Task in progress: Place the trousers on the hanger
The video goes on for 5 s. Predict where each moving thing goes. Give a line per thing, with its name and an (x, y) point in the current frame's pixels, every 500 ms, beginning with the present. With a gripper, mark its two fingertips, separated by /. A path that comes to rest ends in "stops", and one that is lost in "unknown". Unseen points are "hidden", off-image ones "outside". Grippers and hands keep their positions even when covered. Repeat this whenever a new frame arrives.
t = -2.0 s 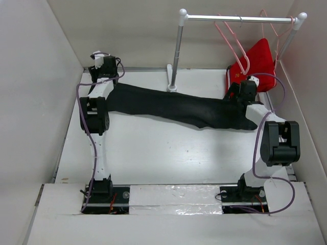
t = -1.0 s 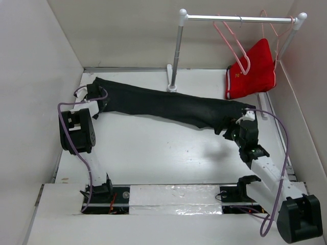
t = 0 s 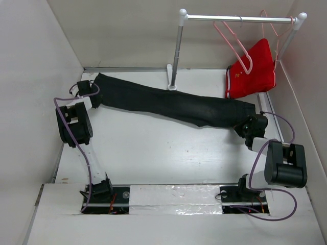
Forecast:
black trousers: (174, 104) (177, 115) (169, 126) (168, 126) (163, 126) (151, 129) (162, 128) (186, 126) (186, 124) (168, 131) (158, 138)
robot's left gripper: (100, 102)/(101, 101) (100, 117)/(101, 116) (87, 121)/(91, 112) (159, 110)/(160, 110) (171, 128)/(172, 128) (168, 140)/(169, 140) (188, 145)/(189, 145) (208, 143)/(210, 144) (180, 138)/(182, 138) (128, 112)/(129, 112) (112, 121)/(116, 118)
robot's right gripper: (233, 124)/(233, 124) (245, 134)/(245, 134) (245, 136)/(253, 147) (247, 129)/(252, 138) (243, 117)/(243, 117) (210, 116)/(211, 116) (207, 92)/(207, 91) (222, 79)/(223, 79) (208, 76)/(209, 75) (148, 92)/(149, 92) (119, 147)/(127, 137)

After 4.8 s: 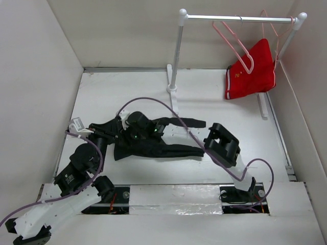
pink plastic hanger: (236, 44) (235, 44) (235, 44) (235, 44) (235, 44) (235, 44) (235, 44) (235, 43) (236, 41) (230, 67) (215, 108)
robot's left gripper: (114, 120)/(117, 118) (130, 122)/(136, 119) (129, 130)/(135, 127) (119, 129)/(123, 126) (145, 118)/(146, 117) (160, 113)/(161, 113) (165, 116)/(167, 116) (164, 115)/(166, 116) (163, 115)/(167, 116) (166, 115)/(170, 116) (197, 114)/(203, 116)
robot's right gripper: (121, 142)/(126, 136) (151, 128)/(151, 128) (177, 151)/(177, 151) (183, 138)/(183, 138) (194, 141)/(194, 141) (235, 60)/(238, 59) (246, 42)/(263, 41) (242, 58)/(242, 58) (243, 51)/(243, 51) (234, 81)/(234, 81) (221, 118)/(221, 118)

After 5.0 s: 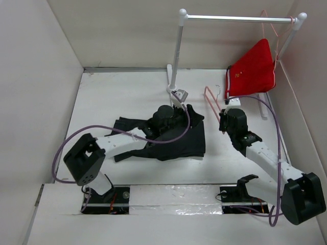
pink plastic hanger: (215, 108) (211, 122) (209, 124) (209, 123) (210, 125) (211, 127) (206, 130) (204, 131) (203, 131) (203, 132) (198, 130)
robot's left gripper: (197, 114)/(203, 116) (212, 116)/(219, 118) (211, 119)/(217, 120) (211, 125)/(213, 125) (207, 133)/(208, 133) (207, 135)/(208, 135) (206, 139)/(207, 139) (203, 138)/(204, 137) (202, 138)/(203, 138) (202, 138)/(203, 138) (197, 137)/(198, 137)
robot's right gripper: (221, 119)/(221, 119) (214, 128)/(214, 128) (213, 129)/(213, 129) (208, 131)/(217, 130) (215, 123)/(216, 123) (203, 123)/(209, 122) (212, 125)/(214, 124) (207, 137)/(207, 136) (201, 136)/(205, 135) (202, 136)/(202, 136) (206, 130)/(206, 130)

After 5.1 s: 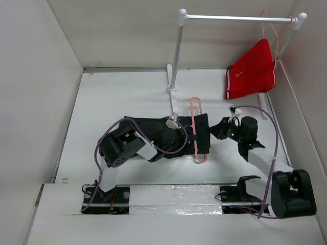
black trousers: (164, 136) (175, 133) (178, 133) (179, 133) (177, 134) (176, 135) (173, 134) (173, 135) (175, 136) (175, 133) (171, 125)
pink plastic hanger: (197, 130) (187, 130) (181, 132) (178, 134) (176, 133) (179, 131) (175, 129) (176, 130) (179, 131) (179, 127) (177, 114)
robot's left gripper: (196, 137)/(197, 136) (185, 137)/(186, 137) (177, 137)/(179, 137) (175, 138)/(176, 138) (174, 137)/(175, 137) (177, 135)/(179, 135) (173, 134)/(175, 134) (173, 133)/(174, 133) (177, 135)/(179, 135) (177, 134)/(178, 134) (176, 127)/(181, 129)
robot's right gripper: (208, 128)/(208, 128) (222, 122)/(222, 122) (226, 122)/(226, 122) (227, 122)/(227, 122) (224, 127)/(225, 127) (197, 124)/(197, 124) (173, 134)/(176, 132) (173, 131)/(175, 131) (175, 127)/(177, 127) (171, 129)/(172, 129) (171, 122)/(171, 122)

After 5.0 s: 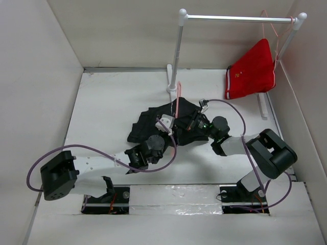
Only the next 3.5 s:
black trousers: (171, 124) (185, 103) (198, 78) (207, 63) (221, 55) (221, 57) (218, 64) (220, 62)
pink plastic hanger: (177, 113) (190, 93) (196, 64) (204, 44) (221, 34) (223, 37) (221, 42) (222, 41)
robot's left gripper: (175, 126)/(182, 128) (157, 108)/(165, 109) (154, 115)/(160, 116) (154, 122)/(159, 122) (153, 124)/(159, 124) (152, 124)/(158, 124) (150, 123)/(158, 123) (143, 119)/(153, 118)
robot's right gripper: (171, 120)/(171, 120) (184, 95)/(184, 96) (192, 65)/(192, 65) (200, 42)/(199, 43) (217, 30)/(217, 31) (219, 35)/(219, 35) (225, 35)/(224, 42) (228, 58)/(231, 62)

